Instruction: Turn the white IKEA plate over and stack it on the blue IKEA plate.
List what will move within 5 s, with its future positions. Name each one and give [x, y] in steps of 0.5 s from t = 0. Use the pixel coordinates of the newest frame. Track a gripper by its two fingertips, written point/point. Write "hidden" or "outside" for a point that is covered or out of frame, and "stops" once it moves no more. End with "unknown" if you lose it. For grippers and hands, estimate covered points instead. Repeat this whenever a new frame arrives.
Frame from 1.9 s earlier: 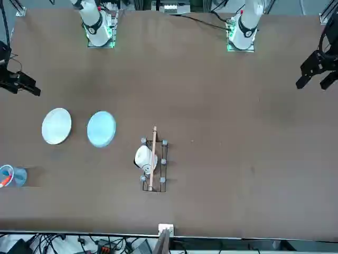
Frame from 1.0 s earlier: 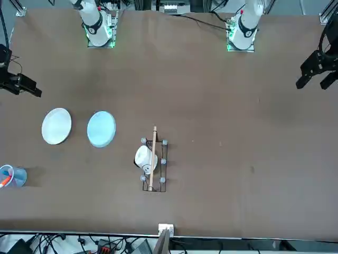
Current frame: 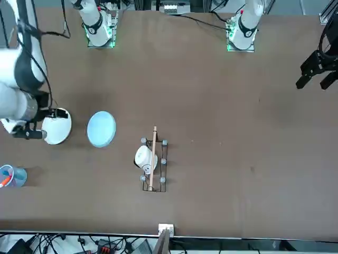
white plate: [57, 126] [57, 126] [57, 126] [57, 126] [58, 125] [55, 125] [65, 125] [89, 125] [113, 126] [122, 124] [118, 123]
left gripper: [68, 117]/[68, 114] [73, 120]/[72, 116] [78, 123]/[77, 118] [77, 124]/[76, 119] [76, 125]/[74, 120] [71, 122]/[70, 118] [77, 119]/[77, 116] [95, 117]/[94, 114] [112, 115]/[112, 112] [118, 111]/[118, 108] [113, 110]/[113, 107]

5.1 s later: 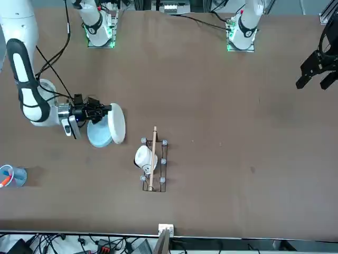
white plate: [116, 123] [111, 121] [108, 120] [105, 121] [102, 124] [102, 129] stops
left gripper: [111, 110]/[111, 106] [104, 107]/[105, 103] [100, 106]/[101, 102] [95, 108]/[96, 104] [90, 112]/[90, 105] [86, 118]/[84, 104] [78, 121]/[76, 106] [70, 123]/[69, 112] [72, 126]/[72, 124] [90, 134]/[88, 132] [96, 132]/[94, 128]

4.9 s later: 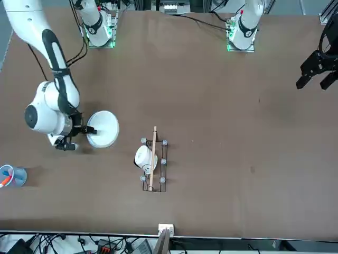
left gripper: [97, 133]/[95, 129] [93, 130]/[91, 126] [91, 128]/[90, 124] [91, 129]/[90, 125] [92, 129]/[91, 126] [92, 130]/[92, 126] [93, 130]/[93, 126] [93, 130]/[92, 126] [88, 130]/[88, 125] [80, 130]/[79, 126] [63, 120]/[63, 116]

